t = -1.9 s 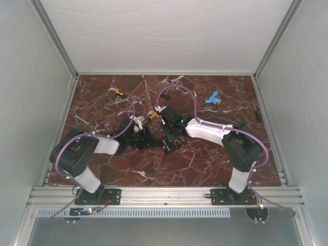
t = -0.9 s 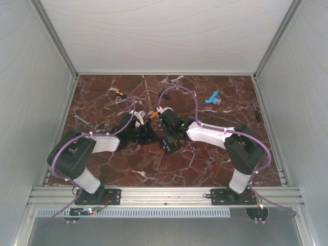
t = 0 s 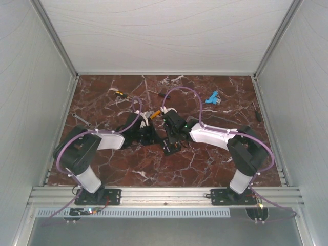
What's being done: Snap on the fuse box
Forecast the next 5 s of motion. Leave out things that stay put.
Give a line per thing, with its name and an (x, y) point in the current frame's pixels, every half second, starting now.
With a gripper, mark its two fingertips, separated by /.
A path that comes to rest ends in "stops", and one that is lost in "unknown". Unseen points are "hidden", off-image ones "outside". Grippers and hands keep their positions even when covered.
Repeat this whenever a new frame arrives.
left gripper: (163, 142)/(162, 140) (161, 144)/(160, 142) (161, 145)/(160, 143) (160, 145)/(159, 143) (160, 145)/(159, 143) (158, 149)/(157, 146) (159, 151)/(158, 149) (159, 151)/(159, 149) stops

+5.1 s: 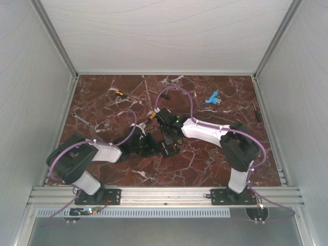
left gripper: (161, 152)/(160, 149) (161, 152)/(160, 149) (161, 152)/(160, 149) (161, 152)/(160, 149) (163, 145)/(162, 143) (164, 139)/(164, 138) (163, 149)/(163, 147) stops
right gripper: (168, 145)/(171, 143) (169, 145)/(171, 143) (169, 145)/(171, 144) (169, 146)/(171, 144) (170, 145)/(173, 144) (174, 141)/(177, 140) (175, 142)/(177, 141) (173, 144)/(175, 143) (172, 145)/(174, 144) stops

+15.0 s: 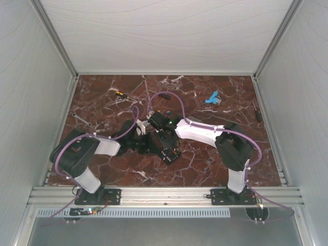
left gripper: (161, 154)/(161, 152) (161, 154)/(161, 152) (162, 154)/(162, 152) (162, 154)/(162, 152) (161, 153)/(161, 151) (159, 149)/(159, 147) (156, 145)/(156, 143) (154, 145)/(153, 143) (154, 146)/(153, 144) (154, 146)/(154, 145) (160, 147)/(159, 145)
right gripper: (169, 149)/(171, 148) (169, 150)/(171, 149) (170, 152)/(173, 151) (170, 153)/(173, 152) (170, 153)/(173, 152) (177, 148)/(183, 147) (182, 144)/(191, 143) (175, 142)/(184, 140) (177, 141)/(181, 140) stops

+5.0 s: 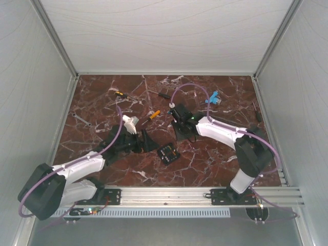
small yellow fuse: hidden hidden (171, 142) (171, 142) hidden hidden (163, 135) (165, 143) (165, 149) hidden hidden
left gripper: (159, 147)/(159, 145) (166, 150)/(165, 147) (170, 150)/(169, 146) (172, 148)/(171, 144) (172, 145)/(171, 142) (171, 144)/(170, 142) (165, 139)/(164, 137) (164, 146)/(164, 144) (165, 151)/(164, 149) stops
right gripper: (177, 141)/(179, 141) (172, 144)/(174, 144) (170, 141)/(171, 142) (170, 140)/(171, 142) (170, 140)/(171, 142) (169, 139)/(171, 142) (173, 133)/(175, 136) (171, 140)/(172, 142) (166, 147)/(167, 149) stops

